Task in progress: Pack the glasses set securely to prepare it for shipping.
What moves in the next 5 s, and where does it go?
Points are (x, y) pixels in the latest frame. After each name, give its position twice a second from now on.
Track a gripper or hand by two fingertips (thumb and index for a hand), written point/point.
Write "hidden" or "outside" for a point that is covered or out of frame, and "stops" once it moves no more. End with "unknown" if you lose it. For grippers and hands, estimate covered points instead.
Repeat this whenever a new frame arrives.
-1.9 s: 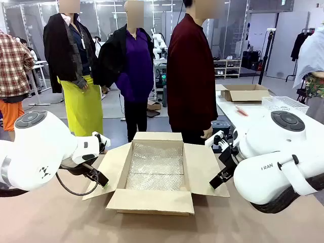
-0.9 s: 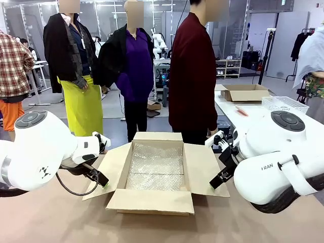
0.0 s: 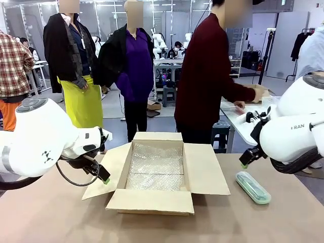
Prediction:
green glasses case: (253, 188) (253, 188) (253, 188) (253, 188) (253, 188) (253, 187) (253, 186) (253, 175) (238, 154) (210, 142) (178, 142)
pink glasses case: (240, 110) (232, 106) (233, 96) (237, 95) (238, 94) (235, 94) (231, 95) hidden hidden hidden (226, 101)
hand on the left: (240, 107)/(244, 107) (233, 101)/(237, 100) outside (233, 92)/(237, 97) (233, 93)/(237, 96) (232, 95)/(236, 97) (230, 97)/(233, 99) outside (223, 101)/(225, 103) outside (227, 101)/(229, 103)
hand on the right: (266, 95)/(270, 97) (283, 98)/(287, 99) (279, 105)/(283, 105) (270, 93)/(274, 92) (254, 91)/(257, 91) (239, 94)/(243, 94) (237, 96)/(241, 96) (232, 100)/(235, 100) (225, 99)/(228, 99) outside outside
robot's left gripper: (108, 182)/(91, 172) (82, 166)/(71, 155) (58, 149)/(56, 140) (60, 145)/(57, 137) stops
robot's right gripper: (261, 157)/(242, 165) (271, 172)/(252, 181) (269, 175)/(251, 184) (265, 177)/(248, 184) (263, 182)/(246, 188) (263, 188)/(247, 193) (261, 190)/(249, 194) (260, 181)/(248, 185) (248, 156)/(236, 161) (218, 142)/(209, 150) (184, 141)/(179, 151)

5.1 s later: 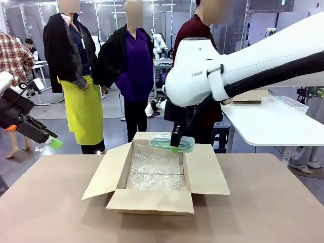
green glasses case: (172, 143) (169, 141) (165, 145) (159, 150) (158, 156) (159, 162) stops
pink glasses case: (226, 101) (230, 102) (236, 115) (244, 153) (247, 173) stops
hand on the left: (227, 101)/(229, 103) (229, 99)/(234, 101) (230, 106)/(235, 110) (224, 119)/(226, 124) outside outside outside outside outside outside outside
hand on the right: outside (232, 105)/(234, 109) (233, 117)/(235, 122) (241, 143)/(233, 157) (250, 164)/(235, 174) (254, 150)/(245, 159) (228, 134)/(230, 138) (210, 132)/(214, 135) (223, 126)/(228, 128) (248, 123)/(253, 124) (250, 129)/(255, 130)
robot's right gripper: (179, 141)/(175, 151) (175, 139)/(171, 149) (172, 142)/(168, 151) (165, 147)/(163, 155) (163, 154)/(162, 162) (164, 155)/(162, 165) (164, 151)/(162, 163) (164, 152)/(162, 164) (164, 152)/(162, 164) (169, 140)/(163, 151) (202, 140)/(189, 149)

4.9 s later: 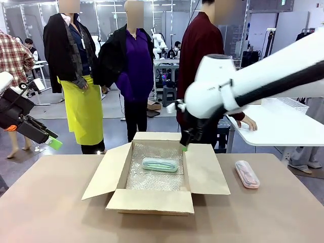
pink glasses case: (248, 174) (248, 174) (248, 174) (248, 174) (248, 174) (248, 174) (248, 174) (248, 174) (249, 174) (250, 172) (255, 161)
brown cardboard box: (245, 93) (245, 92) (245, 85) (245, 102) (246, 105) (248, 105) stops
clear bubble wrap sheet: (253, 121) hidden (255, 121) (264, 102) (273, 82) (266, 72) (243, 81) (244, 79) (256, 70) (268, 60) (277, 62)
hand on the left: outside outside outside outside (221, 98)/(228, 96) (238, 73)/(242, 73) (230, 75)/(234, 74) (241, 53)/(245, 51) (251, 39)/(255, 37) (261, 31)/(264, 28) (269, 34)/(272, 30)
hand on the right: (250, 129)/(255, 130) outside (251, 122)/(255, 123) (269, 94)/(273, 91) (276, 63)/(280, 60) (263, 39)/(267, 37) (255, 47)/(258, 45) (270, 51)/(273, 50) (278, 40)/(282, 38) (285, 28)/(289, 25) (293, 30)/(297, 29)
robot's right gripper: (193, 139)/(181, 149) (228, 150)/(211, 156) (255, 157)/(235, 156) (257, 164)/(237, 161) (258, 166)/(239, 164) (256, 170)/(237, 170) (256, 174)/(237, 174) (255, 177)/(236, 177) (247, 177)/(243, 177) (253, 173)/(240, 173) (259, 162)/(245, 161)

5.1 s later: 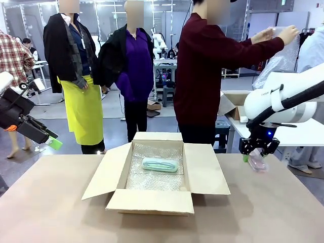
pink glasses case: (256, 159) (238, 153) (209, 150) (181, 146) (168, 155) (159, 168) (158, 172) (159, 179) stops
clear bubble wrap sheet: (278, 63) (256, 83) (254, 91) (252, 99) hidden hidden hidden hidden (240, 68) hidden hidden
hand on the left: (270, 35)/(273, 30) (241, 62)/(246, 59) (241, 77)/(245, 75) (241, 92)/(245, 91) outside outside outside outside (236, 46)/(239, 42) outside outside
robot's right gripper: (259, 161)/(245, 161) (240, 154)/(227, 156) (223, 144)/(211, 148) (183, 143)/(175, 150) (164, 153)/(159, 162) (157, 167)/(154, 176) (160, 169)/(156, 180) (160, 165)/(156, 177) stops

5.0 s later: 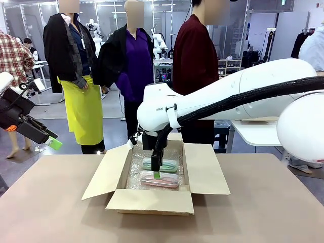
hand on the right: outside (253, 105)/(259, 105) outside outside (240, 105)/(244, 105) (242, 105)/(247, 105) (242, 105)/(247, 105) (242, 100)/(247, 102) (203, 131)/(208, 134) stops
robot's left gripper: (59, 147)/(57, 138) (59, 147)/(57, 138) (59, 147)/(57, 138) (59, 147)/(56, 138) (59, 147)/(56, 138) (59, 147)/(57, 138) (60, 146)/(57, 138) (78, 142)/(69, 144) (85, 150)/(77, 161) (86, 153)/(79, 164) (84, 155)/(80, 168)
robot's right gripper: (160, 165)/(156, 177) (157, 151)/(151, 162) (183, 149)/(171, 156) (213, 150)/(200, 157) (247, 140)/(237, 150) stops

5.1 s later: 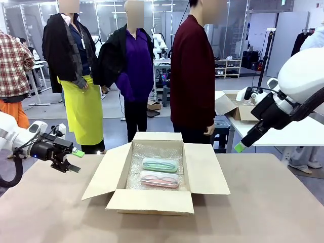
green glasses case: (160, 165) (160, 165) (160, 165) (160, 165) (160, 165) (160, 165) (158, 164) (147, 163) (125, 165) (98, 168) (79, 166)
pink glasses case: (159, 179) (159, 179) (159, 179) (159, 179) (159, 179) (159, 179) (158, 179) (146, 178) (123, 180) (94, 183) (75, 180)
open cardboard box lined with bubble wrap: (155, 174) (155, 174) (155, 174) (155, 174) (155, 174) (155, 174) (153, 173) (141, 172) (115, 174) (84, 176) (64, 175)
hand on the right: (204, 134)/(209, 135) (199, 140)/(205, 141) (200, 142)/(206, 143) (202, 141)/(206, 143) (201, 139)/(206, 141) (200, 136)/(206, 138) (202, 133)/(207, 134) stops
robot's left gripper: (83, 156)/(80, 170) (84, 160)/(84, 175) (91, 159)/(93, 175) (98, 162)/(99, 177) (105, 165)/(106, 168) (105, 161)/(105, 164) (103, 160)/(104, 161) (93, 151)/(93, 152) (68, 157)/(67, 158) (36, 157)/(35, 157) (12, 153)/(11, 153)

